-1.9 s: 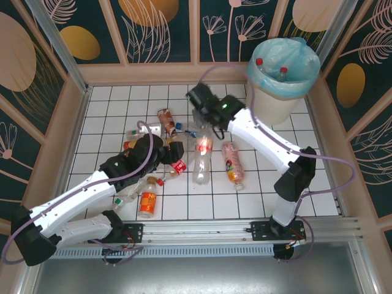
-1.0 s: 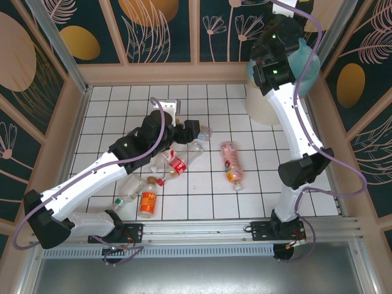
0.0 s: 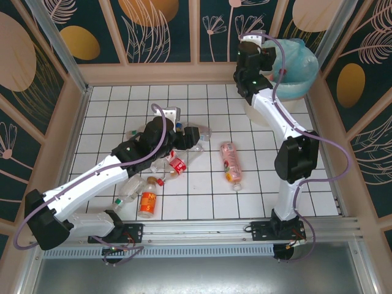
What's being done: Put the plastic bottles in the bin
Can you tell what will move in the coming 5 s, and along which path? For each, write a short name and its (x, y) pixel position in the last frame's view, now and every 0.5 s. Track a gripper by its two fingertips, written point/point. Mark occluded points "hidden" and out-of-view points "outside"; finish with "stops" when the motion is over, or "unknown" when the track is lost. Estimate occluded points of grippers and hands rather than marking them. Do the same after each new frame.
clear bottle with red label: (181, 163) (181, 163) (181, 163) (181, 163) (181, 163) (181, 163) (181, 163) (181, 163) (186, 164) (192, 163) (201, 139)
robot's left gripper: (180, 130)/(196, 130) (179, 131)/(196, 131) (178, 131)/(195, 130) (162, 143)/(179, 142) (134, 167)/(149, 160) (120, 173)/(135, 163) (119, 180)/(133, 169) (118, 178)/(132, 168) (119, 177)/(134, 167) (126, 156)/(142, 149) (129, 138)/(147, 133)
robot's right gripper: (265, 50)/(272, 49) (259, 49)/(274, 49) (255, 46)/(271, 46) (206, 98)/(218, 93) (178, 169)/(180, 156) (168, 194)/(165, 182) (161, 191)/(158, 179) (162, 188)/(158, 177) (164, 186)/(161, 180) (167, 181)/(166, 174) (171, 153)/(174, 146)

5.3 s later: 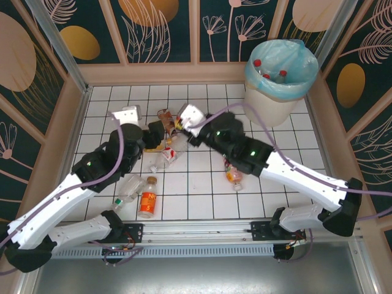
clear bottle with red label: (206, 124) hidden hidden hidden hidden hidden hidden (276, 78) hidden (276, 78) (276, 78)
robot's left gripper: (139, 124)/(158, 122) (186, 99)/(203, 103) (197, 102)/(212, 105) (195, 108)/(210, 111) (194, 111)/(210, 113) (194, 112)/(210, 114) (195, 112)/(210, 114) (195, 114)/(211, 115) (191, 111)/(208, 112) (165, 118)/(183, 117) (135, 157)/(153, 152)
robot's right gripper: (178, 120)/(183, 114) (237, 46)/(246, 42) (261, 22)/(271, 20) (258, 40)/(266, 40) (276, 50)/(283, 52) (272, 61)/(279, 63) (270, 64)/(281, 67) (268, 58)/(284, 62) (263, 52)/(278, 55) (201, 93)/(214, 88) (166, 154)/(171, 141)

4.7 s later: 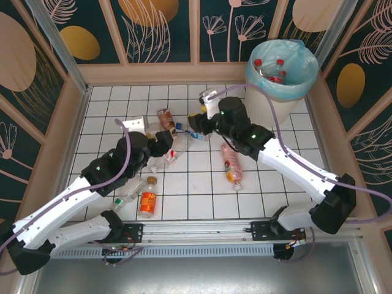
clear bottle with white cap: (171, 153) (171, 153) (171, 153) (171, 152) (171, 152) (172, 151) (174, 146) (182, 129) hidden hidden hidden
bottle with orange label: (148, 199) (148, 199) (147, 199) (147, 199) (149, 200) (155, 203) (156, 204) (157, 205) (154, 206) (149, 207) (149, 207)
robot's left gripper: (151, 134)/(168, 132) (125, 163)/(142, 156) (120, 157)/(134, 148) (118, 162)/(134, 153) (102, 155)/(118, 144) (95, 154)/(112, 143) (97, 154)/(114, 143) (102, 133)/(117, 124) (141, 106)/(155, 102) (192, 102)/(207, 104) (204, 111)/(219, 115)
robot's right gripper: (190, 116)/(201, 109) (164, 165)/(166, 153) (155, 169)/(154, 157) (157, 170)/(154, 157) (153, 173)/(150, 160) (155, 173)/(152, 164) (155, 169)/(153, 162) (148, 139)/(149, 131) (201, 80)/(209, 73) (258, 37)/(270, 34) (280, 29)/(291, 29)

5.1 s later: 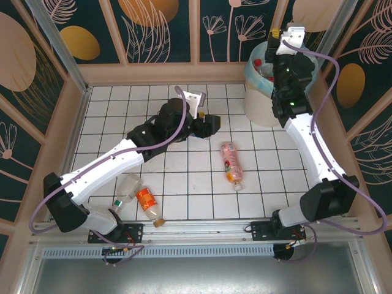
robot's left gripper: (204, 114)/(219, 118) (202, 118)/(217, 122) (201, 122)/(217, 125) (199, 124)/(215, 127) (198, 123)/(214, 126) (197, 122)/(213, 125) (196, 125)/(212, 127) (196, 125)/(212, 127) (193, 124)/(210, 127) (174, 115)/(192, 116) (156, 132)/(173, 129)
robot's right gripper: (278, 29)/(288, 29) (269, 39)/(278, 39) (270, 51)/(278, 52) (269, 60)/(282, 63) (286, 65)/(290, 67) (293, 69)/(298, 71) (276, 64)/(282, 66) (257, 54)/(279, 59) (257, 54)/(273, 58) (234, 55)/(253, 57) (190, 121)/(203, 114)

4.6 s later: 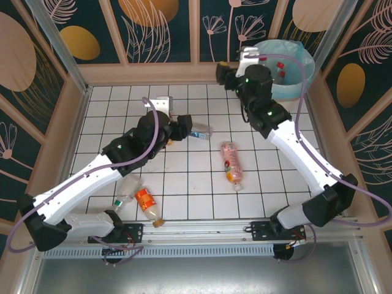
robot's left gripper: (169, 115)/(187, 116) (153, 138)/(170, 134) (136, 132)/(144, 128) (130, 137)/(137, 132) (131, 144)/(139, 139) (131, 143)/(139, 138) (131, 143)/(139, 138) (131, 145)/(139, 140) (131, 148)/(139, 143) (130, 149)/(139, 144) (124, 141)/(134, 135)
robot's right gripper: (223, 63)/(242, 63) (185, 131)/(198, 125) (175, 139)/(184, 142) (170, 143)/(178, 149) (167, 140)/(174, 147) (167, 138)/(172, 145) (167, 136)/(171, 144) (166, 134)/(170, 142) (166, 132)/(168, 141) (167, 135)/(168, 140) (170, 136)/(172, 140)

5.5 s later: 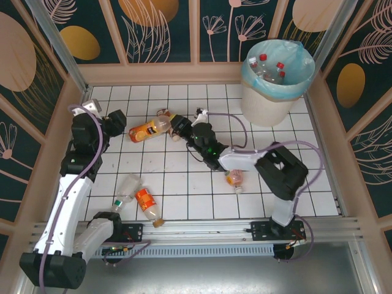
bottle with yellow label and cap: (152, 128) (214, 78) hidden hidden hidden hidden hidden (274, 83) stops
robot's left gripper: (106, 118)/(119, 112) (130, 117)/(141, 113) (178, 110)/(189, 109) (178, 112)/(189, 111) (175, 116)/(188, 115) (176, 122)/(188, 120) (178, 115)/(191, 113) (167, 111)/(181, 109) (150, 132)/(164, 129) (156, 156)/(168, 153) (166, 148)/(177, 145)
robot's right gripper: (173, 116)/(176, 118) (224, 74)/(230, 74) (296, 24)/(304, 25) (272, 50)/(279, 49) (270, 67)/(276, 67) (265, 66)/(275, 66) (266, 56)/(278, 58) (228, 78)/(241, 77) (190, 179)/(199, 170) (211, 195)/(222, 193) (215, 197)/(225, 196)

